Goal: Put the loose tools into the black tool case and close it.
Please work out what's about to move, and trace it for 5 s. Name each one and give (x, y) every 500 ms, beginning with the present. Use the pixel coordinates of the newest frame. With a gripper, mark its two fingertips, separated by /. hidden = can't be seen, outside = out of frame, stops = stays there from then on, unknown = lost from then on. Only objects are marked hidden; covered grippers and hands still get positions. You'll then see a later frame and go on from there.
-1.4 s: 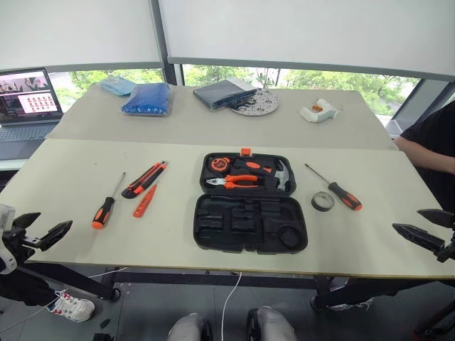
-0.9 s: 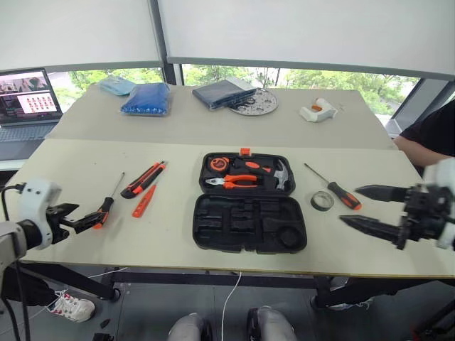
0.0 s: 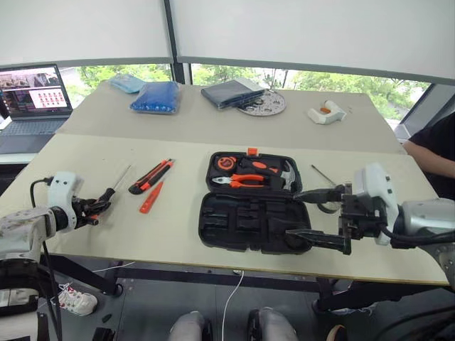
black and orange flathead screwdriver: (109, 195) (160, 198) (212, 200) (243, 201) (245, 202) (244, 202) (242, 200) stops
black and orange Phillips screwdriver: (344, 193) (344, 191) (344, 190) (345, 190) (346, 190) (345, 190) (342, 189) (341, 188) (342, 186) (296, 181) (266, 192)
left gripper: (99, 200)/(111, 203) (149, 199)/(157, 204) (200, 198)/(204, 205) (233, 196)/(233, 206) (243, 197)/(242, 204) (242, 178)/(240, 188) (234, 169)/(231, 192) (231, 170)/(230, 202) (228, 169)/(229, 201) (208, 176)/(209, 206) (199, 180)/(200, 210)
right gripper: (293, 197)/(286, 232) (302, 198)/(292, 231) (312, 200)/(297, 230) (317, 201)/(301, 229) (316, 200)/(300, 228) (344, 205)/(322, 229) (380, 194)/(352, 212) (378, 187)/(351, 202) (366, 191)/(349, 201) (320, 188)/(312, 199) (292, 193)/(289, 205)

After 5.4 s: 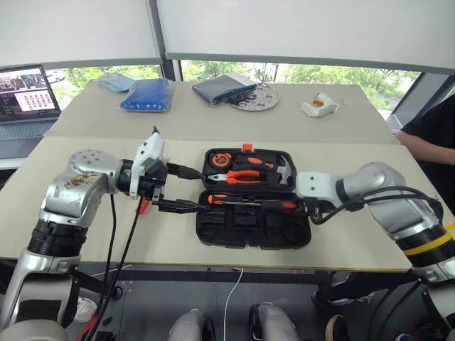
black and orange Phillips screwdriver: (264, 205) (269, 209) (267, 208) (266, 208) (264, 207) (265, 209) (266, 210) (273, 211) (270, 211) (271, 211) (274, 212)
orange voltage tester pen: (146, 200) (147, 200) (147, 200) (146, 200) (146, 200) (147, 200) (146, 200) (155, 195) (152, 196) (152, 195) (173, 189)
orange and black utility knife: (146, 178) (147, 178) (146, 178) (146, 178) (145, 178) (147, 178) (145, 178) (155, 174) (152, 175) (153, 175) (157, 174)
left gripper: (205, 177)/(210, 208) (205, 175)/(212, 207) (205, 174)/(211, 205) (205, 173)/(209, 204) (205, 173)/(208, 203) (206, 174)/(209, 204) (136, 202)/(151, 221) (112, 194)/(135, 207) (132, 196)/(153, 206) (147, 195)/(162, 201) (167, 187)/(174, 192)
right gripper: (292, 201)/(291, 211) (275, 205)/(274, 212) (270, 206)/(269, 212) (264, 206)/(264, 212) (259, 201)/(258, 207) (258, 204)/(258, 210) (271, 178)/(262, 201) (268, 185)/(259, 217) (272, 187)/(259, 218) (272, 191)/(259, 222) (273, 205)/(263, 239)

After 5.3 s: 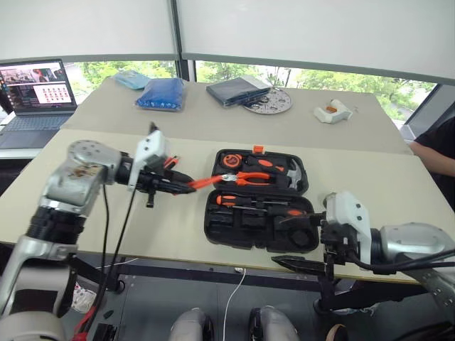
orange voltage tester pen: (199, 185) (229, 208) (239, 214) (242, 215) (240, 215) (238, 215) (238, 215) stops
left gripper: (193, 181)/(196, 190) (220, 202)/(218, 210) (232, 207)/(230, 215) (235, 207)/(234, 215) (238, 205)/(238, 211) (240, 204)/(241, 209) (239, 206)/(239, 211) stops
right gripper: (279, 222)/(271, 258) (281, 225)/(271, 260) (282, 225)/(271, 259) (282, 223)/(270, 256) (281, 218)/(269, 252) (281, 215)/(268, 248) (280, 215)/(267, 248) (280, 216)/(267, 248) (280, 217)/(266, 248) (282, 220)/(267, 250) (283, 223)/(268, 252)

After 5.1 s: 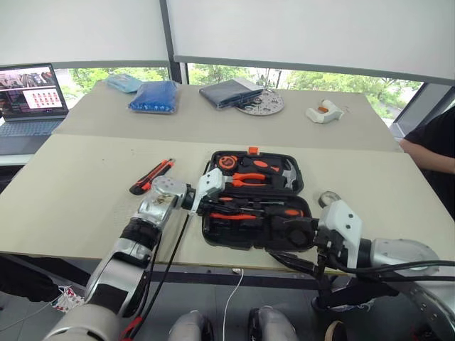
orange and black utility knife: (152, 177) (150, 177) (148, 178) (145, 178) (153, 175) (149, 177) (148, 170) (197, 199) (238, 228) (244, 232) (244, 233)
left gripper: (240, 208)/(240, 213) (226, 202)/(227, 209) (208, 193)/(212, 203) (191, 184)/(197, 196) (116, 185)/(137, 199) (134, 171)/(150, 186) (146, 166)/(159, 177) (191, 192)/(193, 208) (230, 220)/(228, 239) (238, 224)/(236, 239) (238, 224)/(236, 233)
right gripper: (283, 223)/(268, 252) (281, 213)/(267, 242) (278, 200)/(263, 229) (276, 187)/(259, 215) (255, 180)/(246, 210) (250, 180)/(239, 210) (257, 183)/(245, 214) (282, 196)/(268, 227) (294, 208)/(277, 239) stops

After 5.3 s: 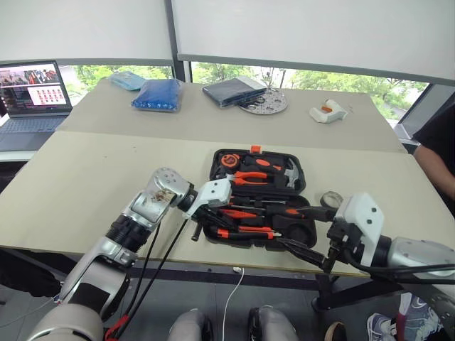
black and orange flathead screwdriver: (245, 202) (245, 202) (245, 202) (244, 202) (242, 202) (244, 202) (243, 202) (243, 202) (242, 205) (240, 212) (239, 213)
black and orange Phillips screwdriver: (273, 211) (273, 211) (273, 211) (272, 211) (269, 210) (272, 211) (272, 211) (272, 211) (271, 214) (270, 221) (268, 222)
orange voltage tester pen: (235, 215) (235, 215) (235, 215) (235, 215) (232, 215) (235, 215) (234, 215) (234, 215) (233, 218) (230, 226) (229, 228)
orange and black utility knife: (245, 233) (245, 233) (245, 233) (244, 233) (242, 232) (244, 233) (243, 232) (244, 232) (242, 236) (241, 245) (239, 247)
roll of black tape: (331, 201) (331, 201) (331, 201) (330, 201) (326, 199) (307, 228) (299, 234) (299, 234) (298, 237) (298, 246) (297, 247)
black tool case: (259, 200) (259, 200) (259, 200) (258, 200) (255, 200) (258, 200) (258, 200) (257, 200) (257, 203) (255, 211) (254, 212)
left gripper: (237, 224)/(235, 230) (235, 226)/(233, 231) (232, 163)/(232, 191) (225, 173)/(223, 205) (217, 187)/(215, 218) (218, 192)/(216, 225) (204, 190)/(206, 215) (202, 203)/(203, 213) (199, 209)/(199, 215) (191, 208)/(193, 217) (190, 185)/(195, 194)
right gripper: (296, 210)/(277, 239) (310, 205)/(289, 230) (336, 198)/(313, 218) (336, 198)/(314, 212) (323, 197)/(314, 202) (299, 224)/(295, 236) (308, 211)/(296, 226) (312, 210)/(308, 218) (315, 216)/(313, 221) (323, 224)/(316, 233) (319, 194)/(311, 204)

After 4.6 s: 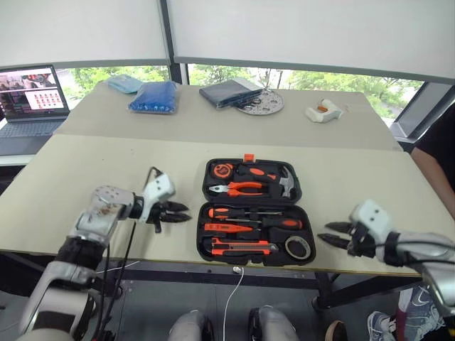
black and orange flathead screwdriver: (240, 213) (239, 213) (240, 212) (243, 201) (246, 190) hidden hidden hidden hidden hidden hidden
black and orange Phillips screwdriver: (269, 222) (268, 222) (269, 221) (272, 210) (274, 198) hidden hidden hidden hidden hidden hidden
orange voltage tester pen: (230, 228) (229, 228) (229, 226) (232, 213) (235, 200) hidden hidden hidden hidden hidden hidden
orange and black utility knife: (240, 247) (239, 247) (240, 245) (242, 230) (243, 215) hidden hidden hidden hidden hidden hidden
roll of black tape: (298, 247) (297, 247) (297, 245) (298, 231) (298, 217) hidden hidden hidden hidden hidden hidden
black tool case: (255, 212) (254, 212) (255, 210) (258, 198) (262, 186) (263, 197) (268, 204) (272, 204) stops
left gripper: (189, 208)/(192, 217) (194, 183)/(198, 191) (211, 173)/(211, 178) (210, 166)/(211, 172) (209, 159)/(210, 165) (207, 166)/(211, 173) (231, 167)/(230, 171) (248, 170)/(247, 174) (269, 176)/(268, 180) (280, 197)/(279, 200) (282, 197)/(280, 200)
right gripper: (325, 225)/(317, 235) (314, 190)/(308, 199) (296, 175)/(296, 180) (307, 172)/(305, 177) (317, 168)/(314, 173) (315, 201)/(307, 207) (300, 230)/(297, 234) (306, 227)/(305, 230) (313, 225)/(312, 228) (304, 223)/(304, 226) (310, 214)/(309, 217)

